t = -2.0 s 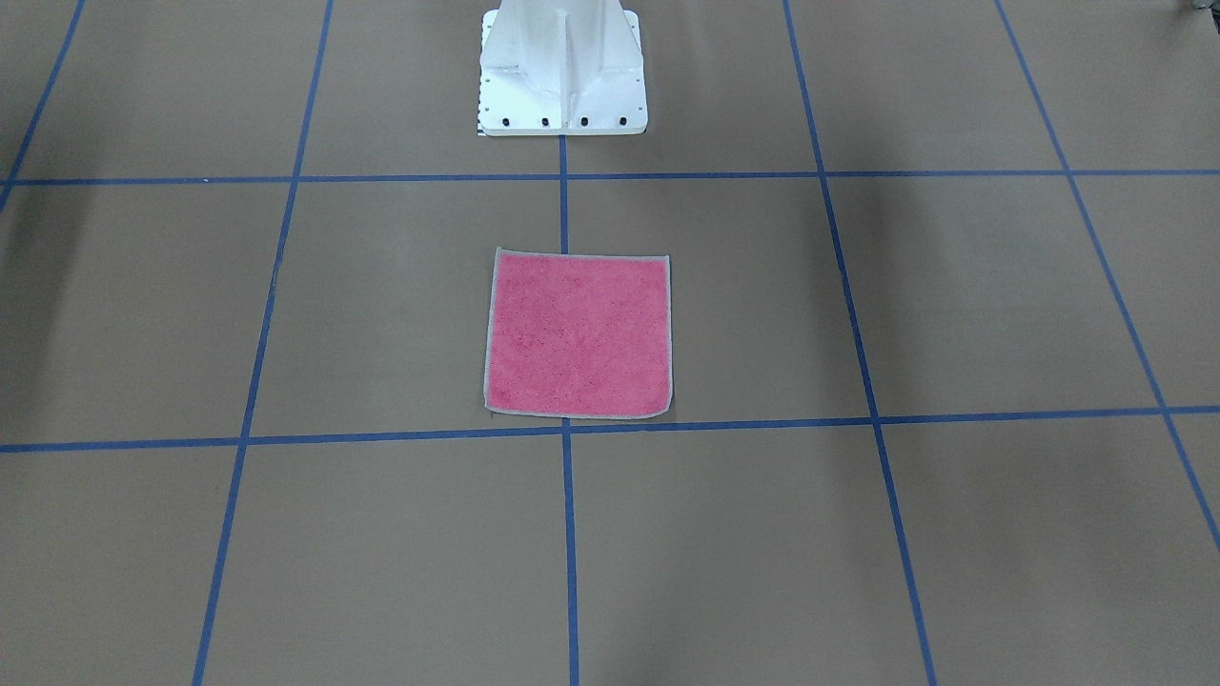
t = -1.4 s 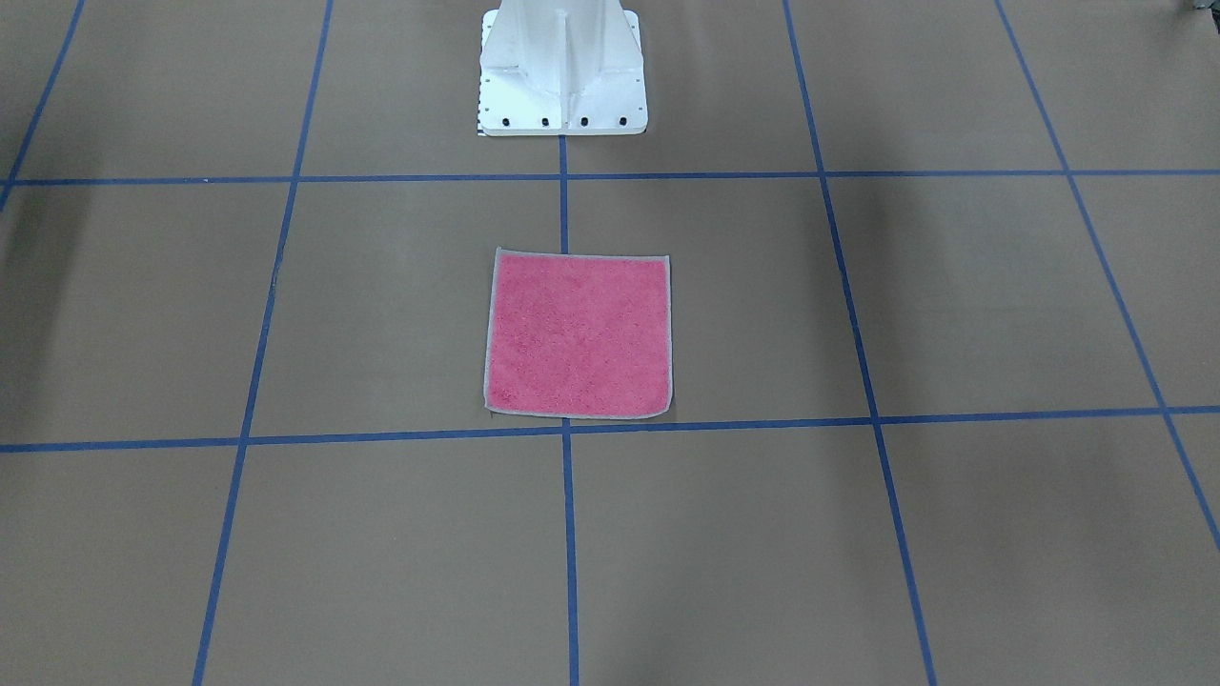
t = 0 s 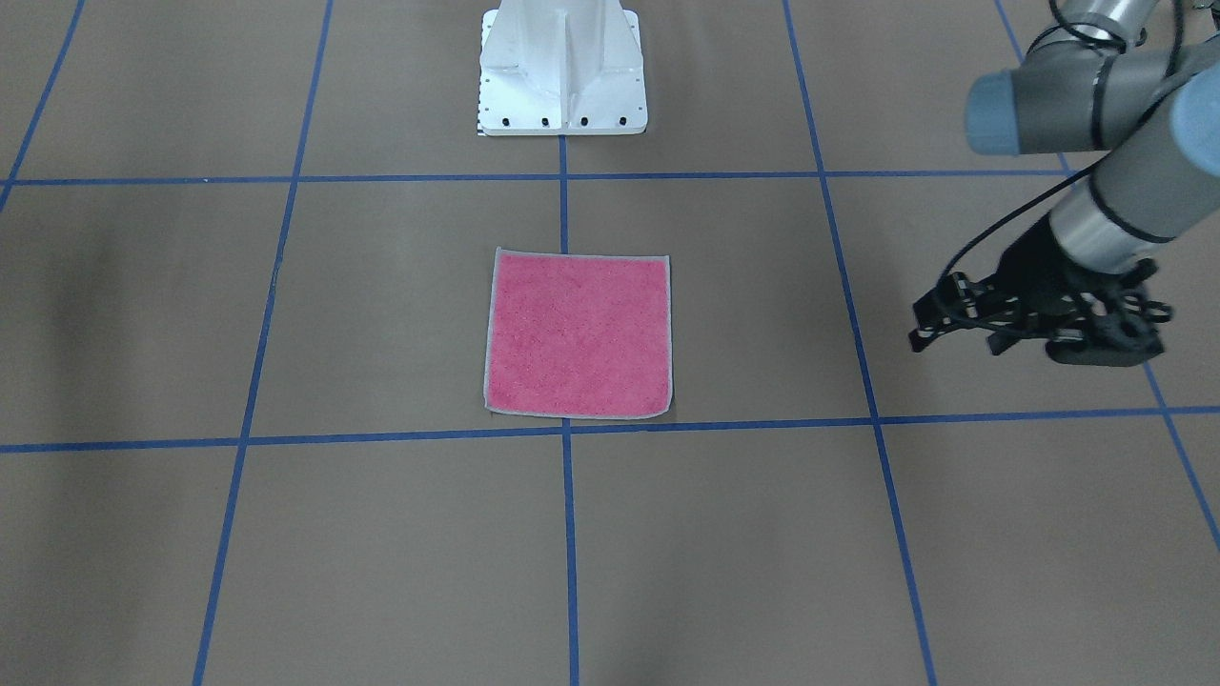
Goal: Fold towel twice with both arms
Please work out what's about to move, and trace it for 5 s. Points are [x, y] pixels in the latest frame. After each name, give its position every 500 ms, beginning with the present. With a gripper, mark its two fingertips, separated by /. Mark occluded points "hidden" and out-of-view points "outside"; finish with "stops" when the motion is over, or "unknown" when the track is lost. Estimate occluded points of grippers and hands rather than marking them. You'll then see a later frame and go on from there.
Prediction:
robot's left gripper: [969, 348]/[898, 344] [798, 313]/[742, 318] [721, 272]/[668, 277] [694, 253]/[642, 258] [683, 265]/[634, 271] [675, 269]/[637, 274] [672, 270]/[640, 274] [670, 269]/[638, 273] [666, 268]/[639, 271] [663, 265]/[638, 268] [656, 261]/[636, 263]
robot's right gripper: outside [24, 339]/outside [207, 309]/[159, 310] [297, 281]/[247, 288] [339, 268]/[288, 277] stops

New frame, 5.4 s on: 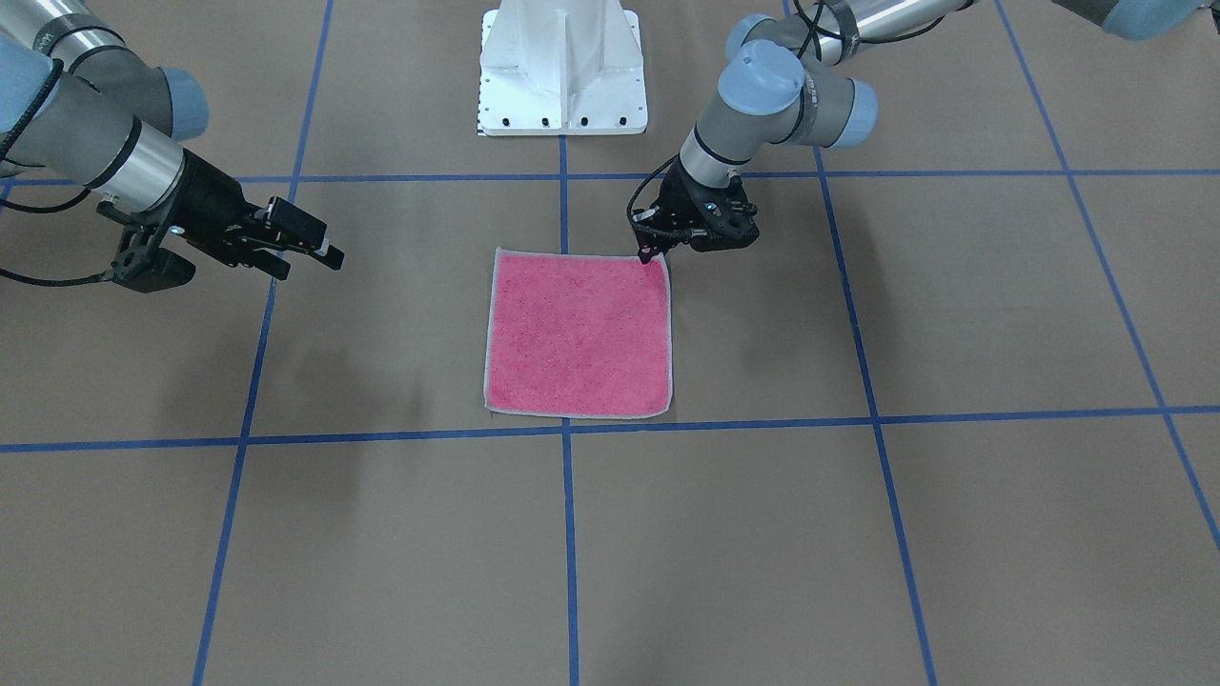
robot's left gripper: [645, 259]/[643, 259] [643, 257]/[643, 257] [643, 257]/[643, 257] [644, 257]/[644, 257] [644, 258]/[644, 258] [643, 257]/[643, 257] [643, 257]/[643, 257] [643, 257]/[643, 257] [640, 254]/[640, 254] [633, 236]/[633, 236] [645, 252]/[645, 252]
robot's right gripper: [344, 266]/[293, 276] [402, 262]/[351, 269] [470, 257]/[419, 262] [522, 258]/[470, 257] [518, 263]/[475, 260] [521, 259]/[482, 257] [515, 265]/[485, 263] [503, 263]/[502, 263] [504, 259]/[504, 259] [497, 241]/[496, 241] [487, 251]/[487, 251]

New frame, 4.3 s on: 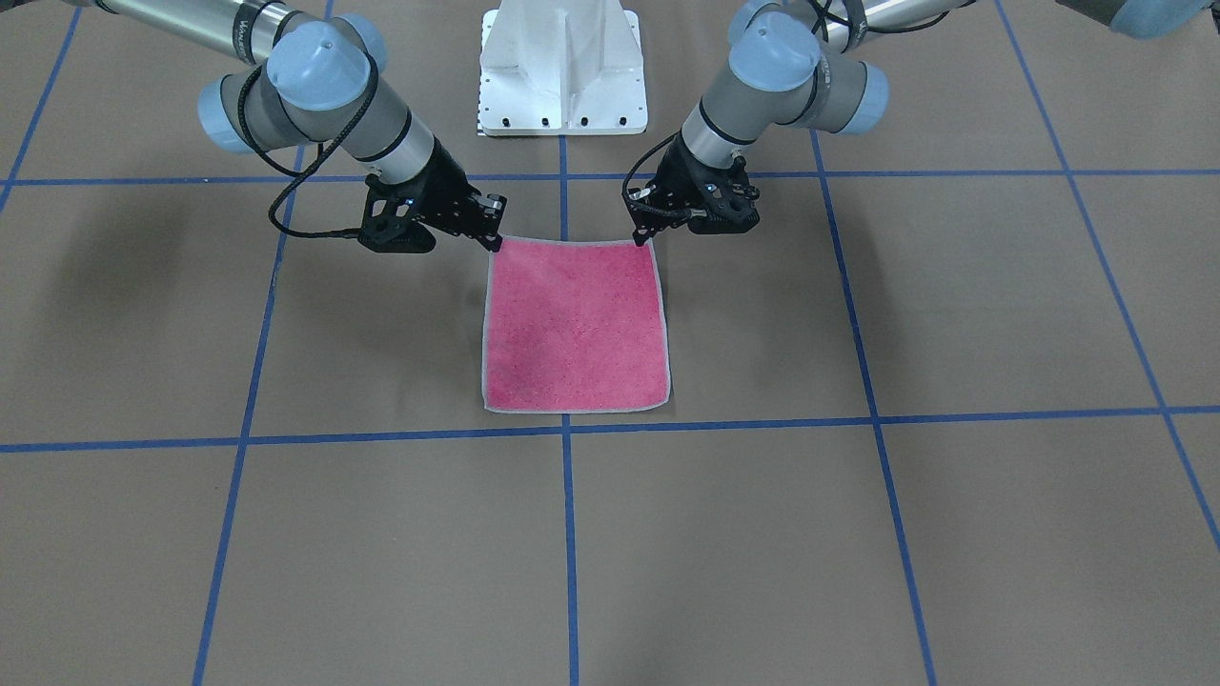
pink and grey towel: [576, 326] [573, 331] [571, 335] [570, 342] [570, 351] [571, 360] stops
robot's left gripper: [636, 243]/[636, 243] [638, 242]/[638, 242] [643, 274]/[643, 274] [647, 307]/[647, 307] [660, 323]/[660, 323] [662, 327]/[662, 327] [650, 336]/[650, 336] [652, 344]/[652, 344] [655, 347]/[655, 347] [655, 348]/[655, 348] [656, 351]/[647, 353]
robot's right gripper: [497, 248]/[497, 248] [492, 244]/[491, 244] [483, 263]/[482, 263] [475, 285]/[474, 285] [498, 309]/[497, 309] [494, 338]/[493, 338] [473, 360]/[473, 360] [481, 359]/[481, 359] [482, 362]/[481, 362] [485, 363]/[484, 363] [494, 366]/[475, 362]

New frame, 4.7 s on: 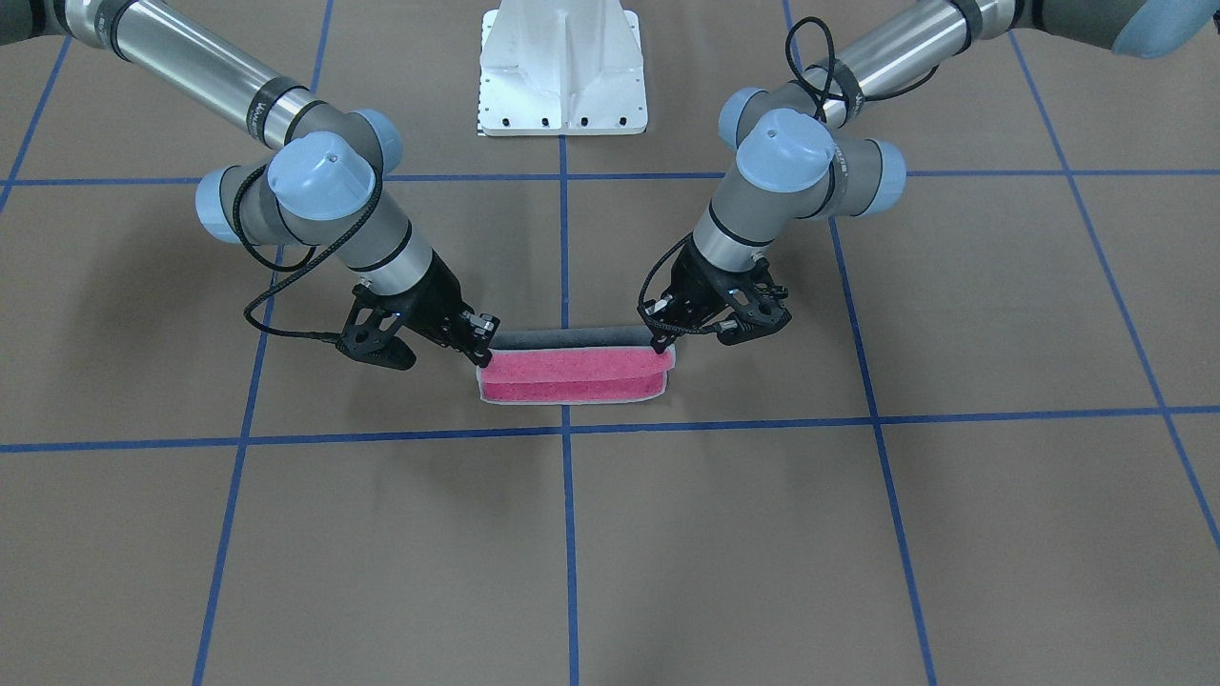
robot's left gripper: [656, 350]/[656, 350] [663, 347]/[633, 357] [675, 345]/[623, 361] [661, 353]/[609, 370] [640, 367]/[588, 386] [639, 367]/[586, 386] [642, 366]/[590, 384] [649, 366]/[597, 385] [650, 367]/[598, 386] [652, 371]/[600, 391] [642, 378]/[590, 399]
robot's right gripper: [486, 364]/[484, 364] [501, 368]/[465, 361] [488, 382]/[432, 371] [439, 400]/[381, 388] [417, 406]/[359, 394] stops

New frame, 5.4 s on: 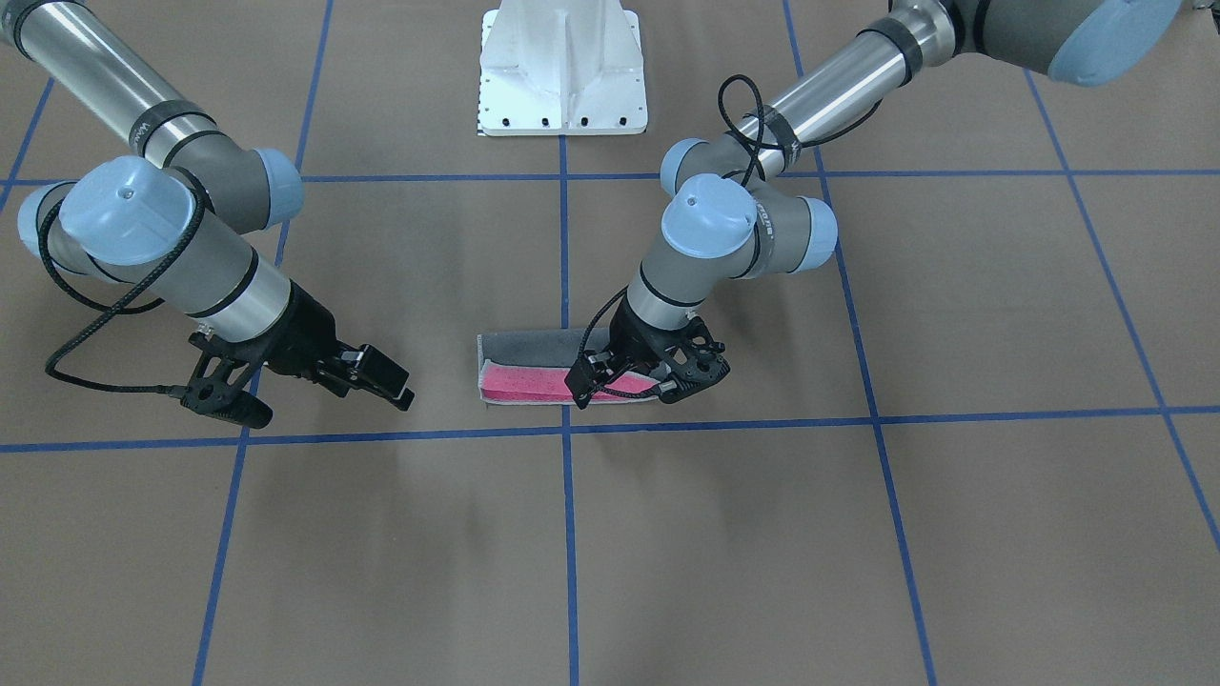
robot's left gripper: [631, 383]/[578, 404] [615, 389]/[560, 411] [589, 382]/[533, 403] [564, 378]/[507, 399] [560, 386]/[504, 407] [554, 398]/[497, 417] [535, 406]/[477, 423] [542, 426]/[482, 444] [607, 462]/[545, 489] [725, 478]/[666, 504] [758, 481]/[700, 506]
robot's right gripper: [407, 406]/[350, 394] [392, 409]/[335, 396] [377, 413]/[319, 400] [368, 414]/[311, 402] [359, 416]/[302, 403] [356, 415]/[299, 403] [348, 415]/[291, 402] [347, 410]/[290, 398] [391, 382]/[333, 374] [466, 349]/[407, 347] [494, 361]/[440, 357]

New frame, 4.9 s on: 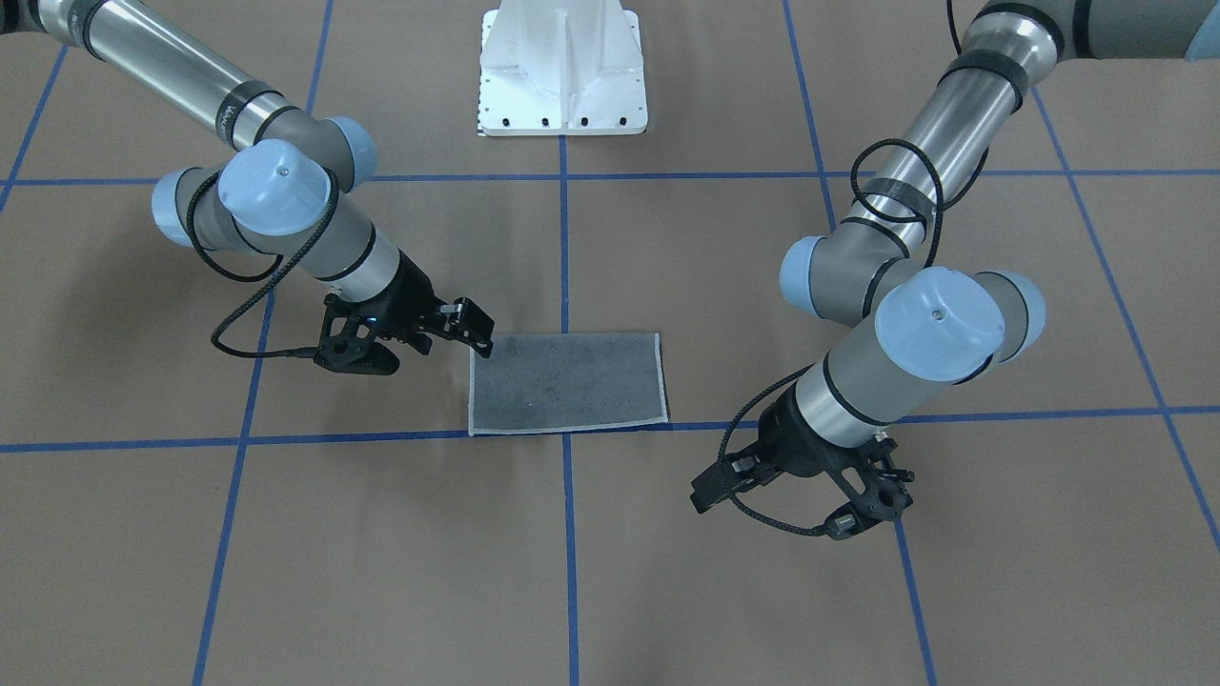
pink and grey towel: [568, 383] [568, 383] [568, 383] [568, 383] [568, 383] [559, 373] [536, 348] [514, 324] [522, 292] [543, 258] [550, 252]
robot's right gripper: [488, 355]/[432, 352] [500, 362]/[452, 358] [499, 359]/[454, 355] [496, 357]/[453, 353] [481, 355]/[474, 355] [463, 362]/[462, 362] [405, 350]/[405, 350] [449, 268]/[448, 268] [528, 191]/[527, 191] [567, 178]/[566, 178] [594, 191]/[561, 191]

